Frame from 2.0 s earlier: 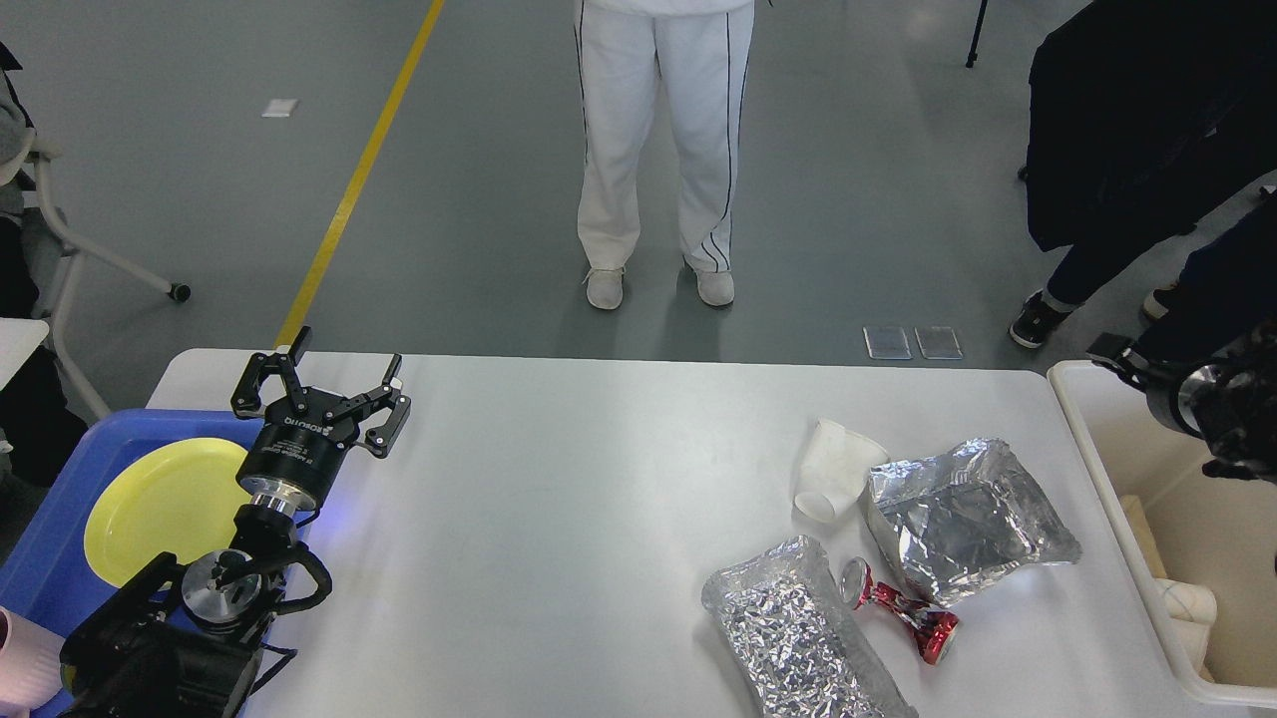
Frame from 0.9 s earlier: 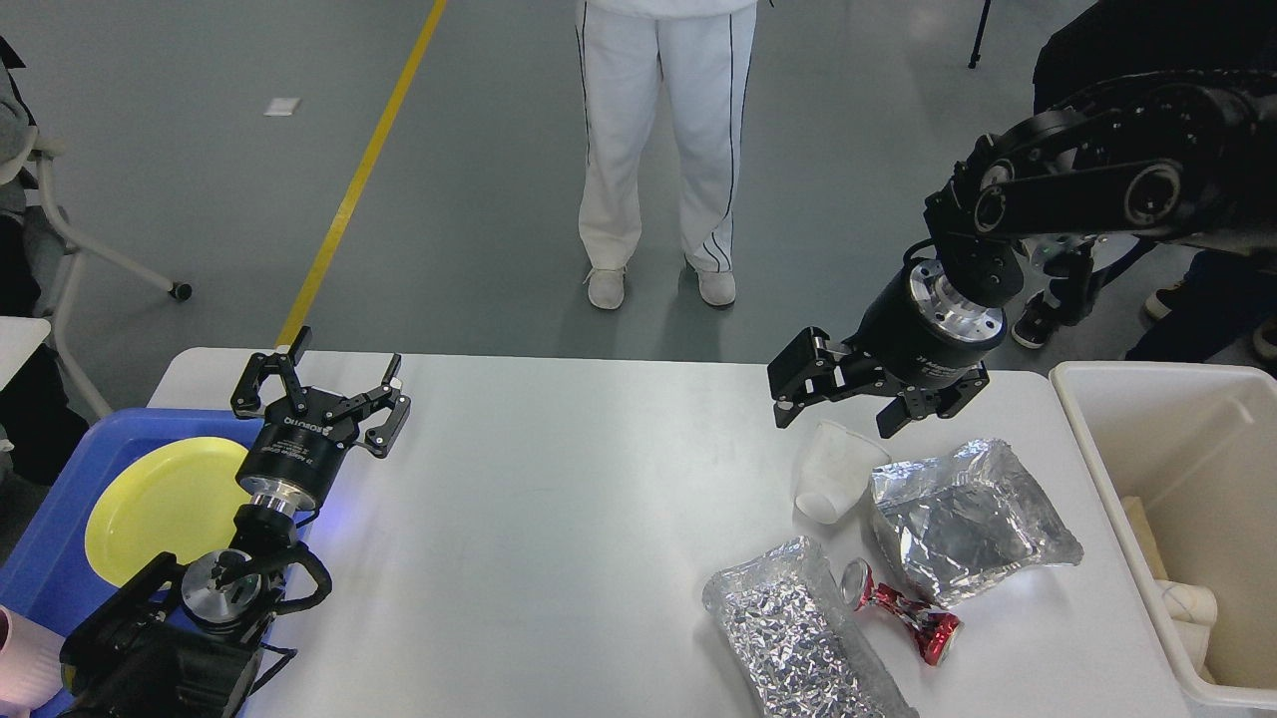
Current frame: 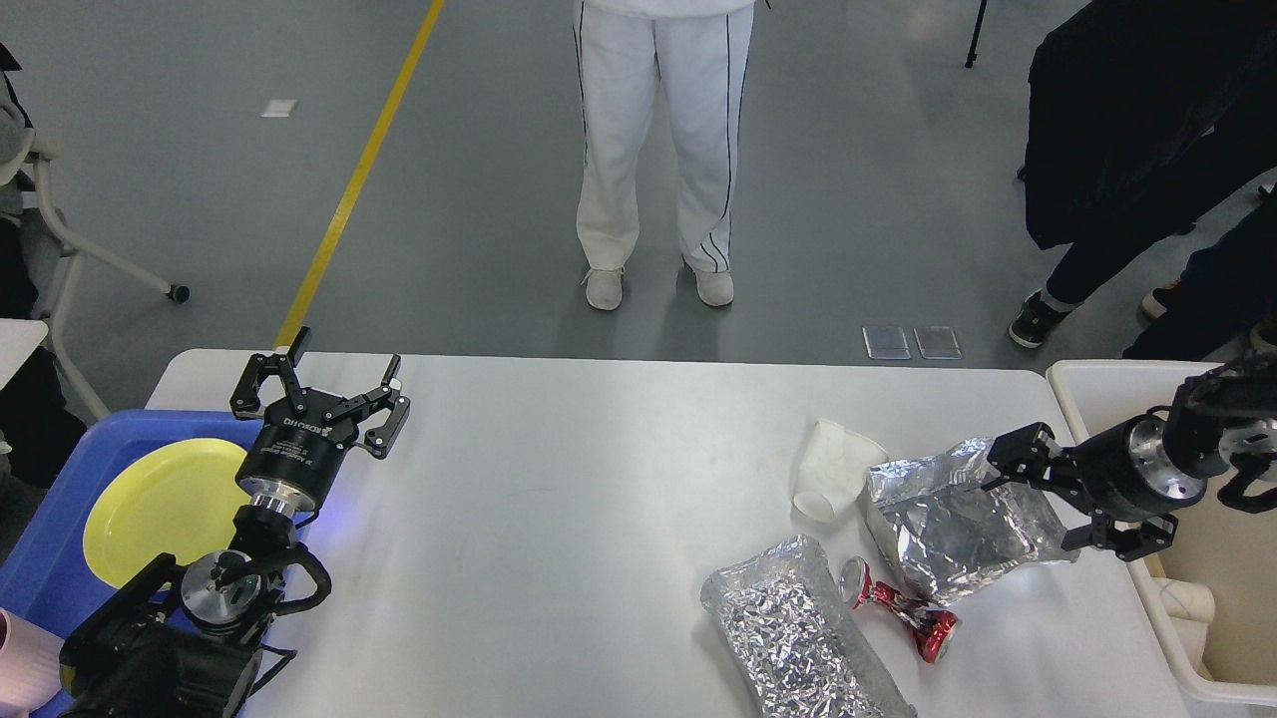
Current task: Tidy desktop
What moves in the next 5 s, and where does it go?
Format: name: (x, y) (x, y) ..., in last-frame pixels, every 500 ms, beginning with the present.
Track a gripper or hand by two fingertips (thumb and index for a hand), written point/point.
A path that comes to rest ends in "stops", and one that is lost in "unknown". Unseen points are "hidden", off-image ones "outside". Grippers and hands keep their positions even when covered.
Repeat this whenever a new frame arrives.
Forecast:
smooth silver foil pouch: (968, 519) (965, 519) (959, 514) (953, 502) (950, 471) (922, 429) (905, 384) (1109, 369) (1183, 406) (1178, 480) (1165, 544)
robot's right gripper: (984, 481)/(1060, 532) (980, 528)/(1039, 594) (997, 565)/(999, 567) (989, 555)/(989, 555) (1018, 506)/(1018, 506) (974, 355)/(974, 355) (973, 401)/(973, 401) (1210, 398)/(1210, 398) (1247, 448)/outside (1214, 466)/outside (1107, 318)/(1172, 370)

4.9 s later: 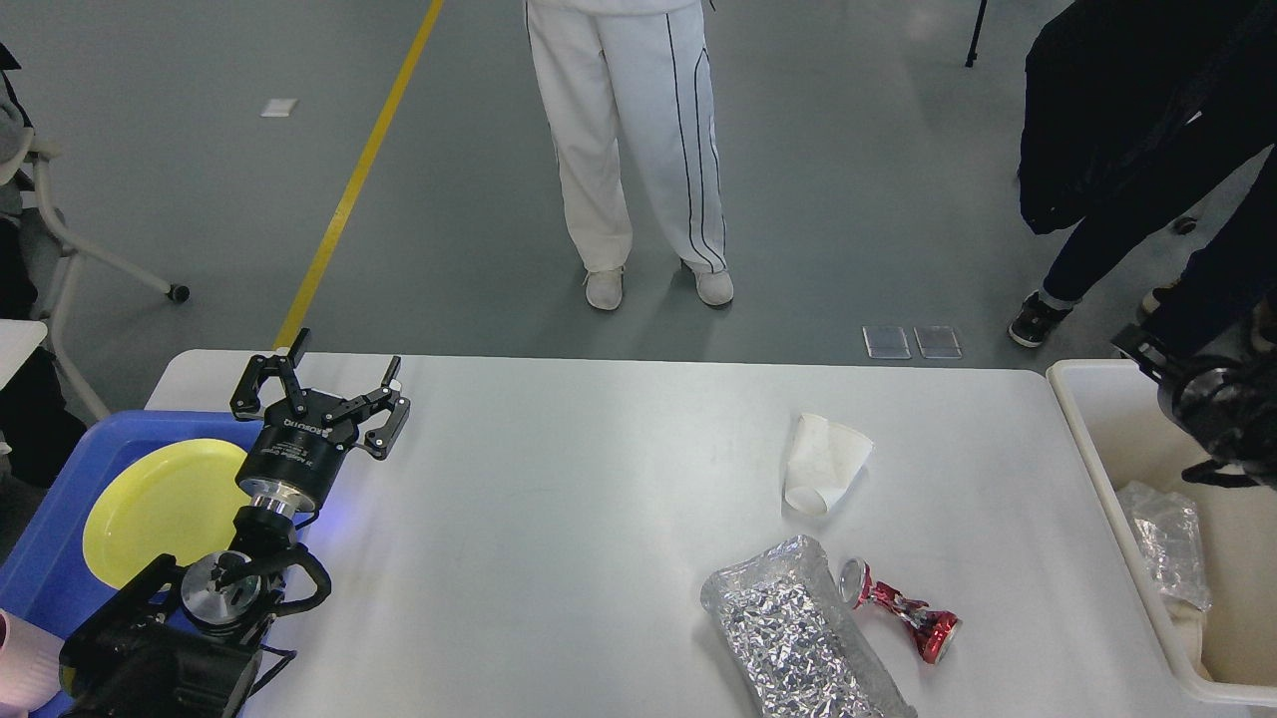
crushed red can: (902, 610) (902, 610) (902, 610) (902, 610) (902, 610) (902, 610) (901, 607) (903, 595) (923, 505) (913, 374) (971, 386)
human hand: outside outside outside outside outside outside outside (264, 108)/(277, 126) (283, 98)/(291, 115) stops
robot's right gripper: (1151, 361)/(1221, 413) (884, 302)/(953, 352) (830, 413)/(911, 452) (892, 476)/(960, 525) (929, 571)/(1003, 626) (902, 608)/(969, 671) (913, 609)/(947, 645) (930, 632)/(930, 632) (969, 574)/(969, 574) (950, 366)/(950, 366) (992, 399)/(992, 399)

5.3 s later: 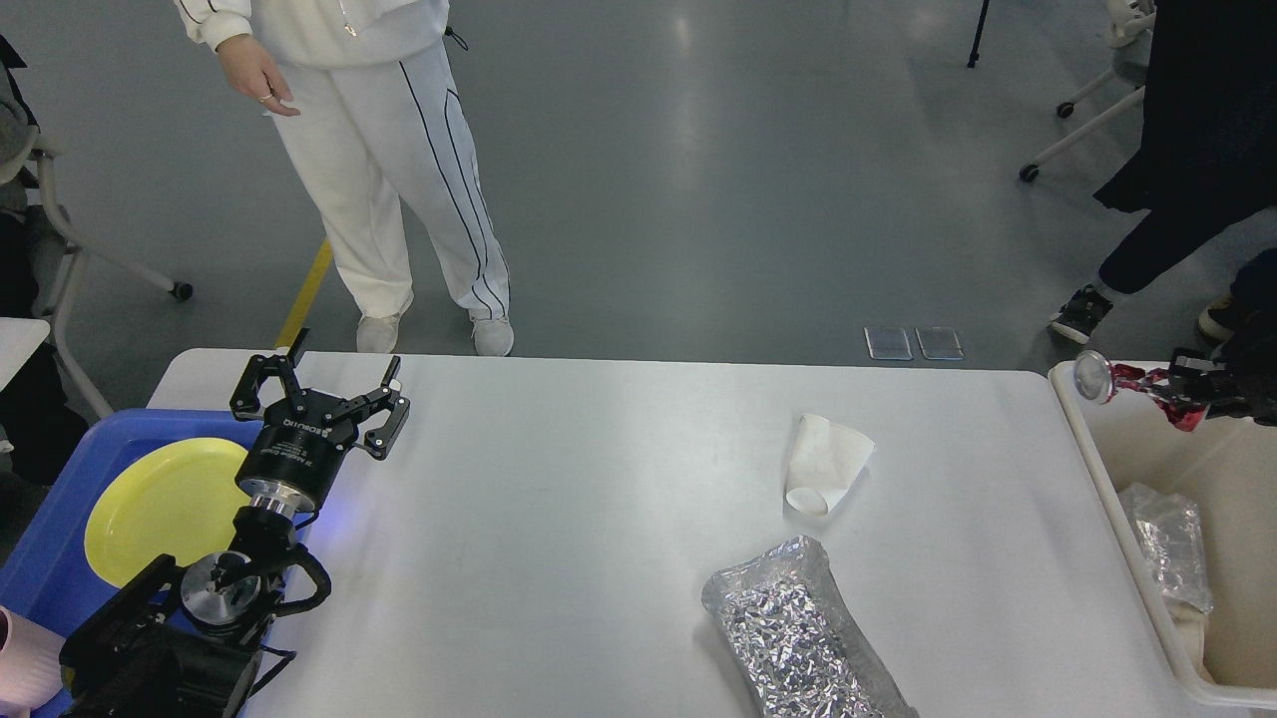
smooth silver foil pouch: (1165, 544) (1165, 544) (1165, 544) (1178, 556) (1185, 564) (1187, 566) (1187, 566) (1187, 566) (1187, 566) (1187, 566) hidden
crushed red can: (1141, 387) (1224, 409) (1200, 468) hidden hidden hidden hidden hidden hidden hidden hidden
human hand: (289, 96)/(299, 114) (283, 96)/(293, 116) (287, 98)/(297, 116) (286, 98)/(294, 117) (287, 98)/(297, 116) (284, 98)/(292, 116) (294, 98)/(302, 116) (319, 98)/(327, 116) outside outside outside
robot's right gripper: (1181, 406)/(1181, 406) (1275, 442)/(1275, 442) (1224, 454)/outside (1190, 477)/(1270, 527) (1145, 383)/(1211, 435) (922, 461)/(998, 498) (900, 515)/(980, 549) (838, 464)/(906, 506) (837, 456)/(903, 489) (804, 457)/(868, 486) (796, 471)/(859, 500)

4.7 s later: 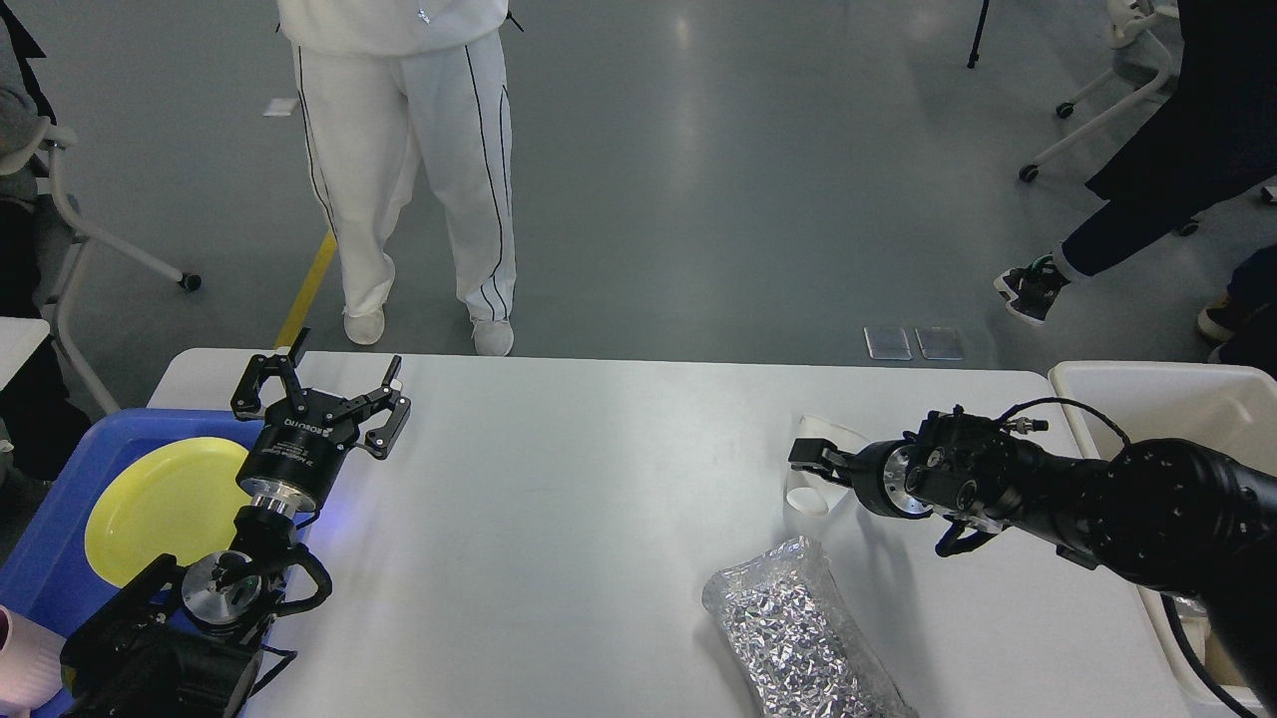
white paper cup: (824, 463) (823, 463) (825, 457) (873, 424) (891, 408) (925, 394) (1101, 434) (1229, 478) hidden hidden hidden
robot's right gripper: (795, 461)/(858, 490) (789, 475)/(852, 505) (808, 476)/(808, 476) (867, 428)/(867, 428) (904, 334)/(904, 334) (900, 418)/(900, 418) (1170, 423)/(1170, 423) (1255, 431)/outside (1214, 415)/outside (948, 355)/(1017, 404) (885, 488)/(968, 529)

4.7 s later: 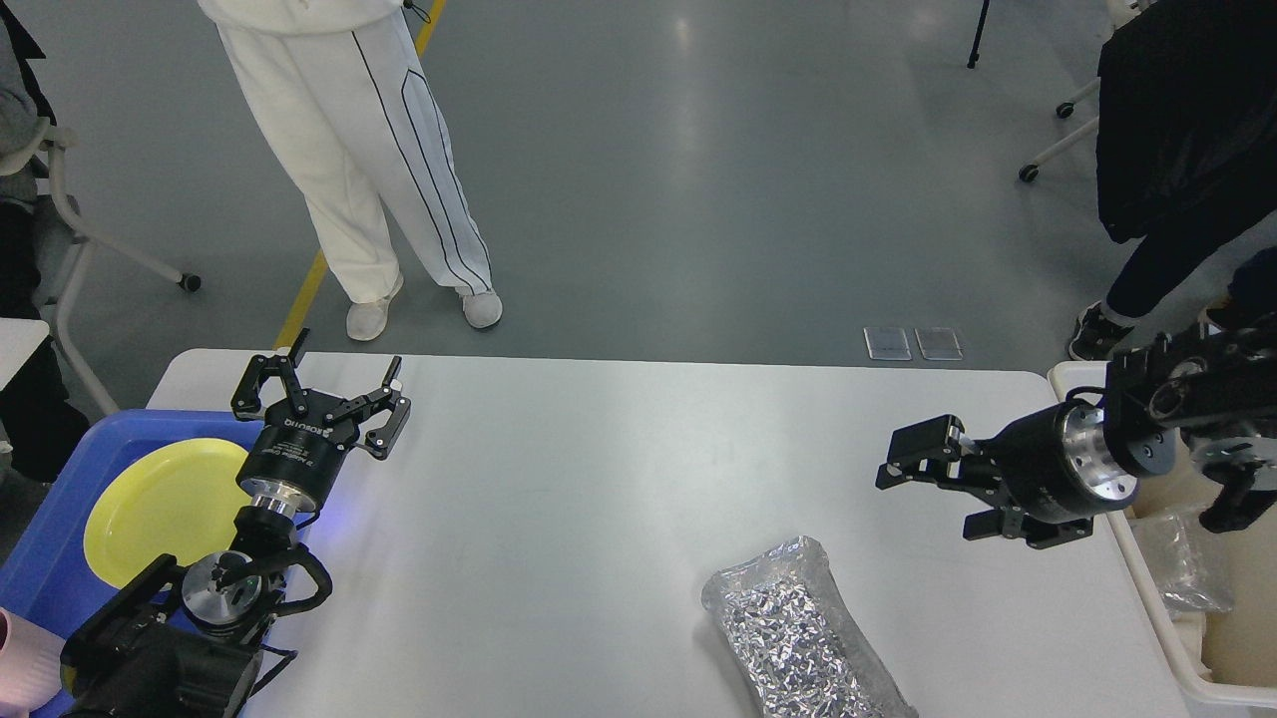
crinkled silver foil bag: (804, 642) (804, 642) (804, 642) (804, 642) (804, 642) (804, 642) (816, 630) (863, 499) (858, 341) (932, 318) (1147, 296)
robot's right gripper: (881, 468)/(960, 513) (945, 512)/(1033, 545) (912, 580)/(995, 605) (858, 632)/(934, 649) (843, 663)/(914, 673) (866, 673)/(870, 673) (870, 674)/(870, 674) (899, 601)/(899, 601) (916, 392)/(916, 392) (932, 385)/(932, 385) (1175, 348)/(1175, 348)

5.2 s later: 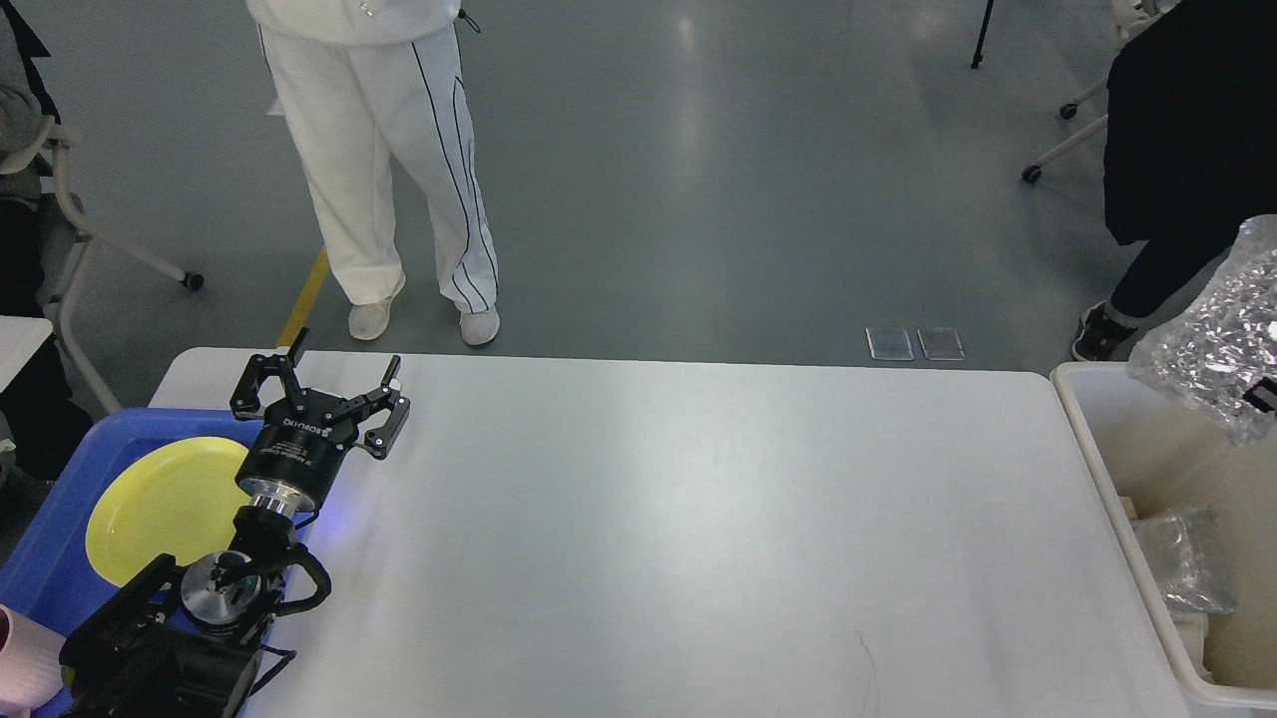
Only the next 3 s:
crinkled silver foil bag: (1231, 329) (1188, 397) (1147, 461) stops
robot's right gripper: (1273, 382)/(1273, 382) (1275, 396)/outside (1229, 352)/outside (1042, 288)/(1097, 343) (904, 210)/(933, 279) (952, 200)/(908, 271) (996, 253)/(928, 302)

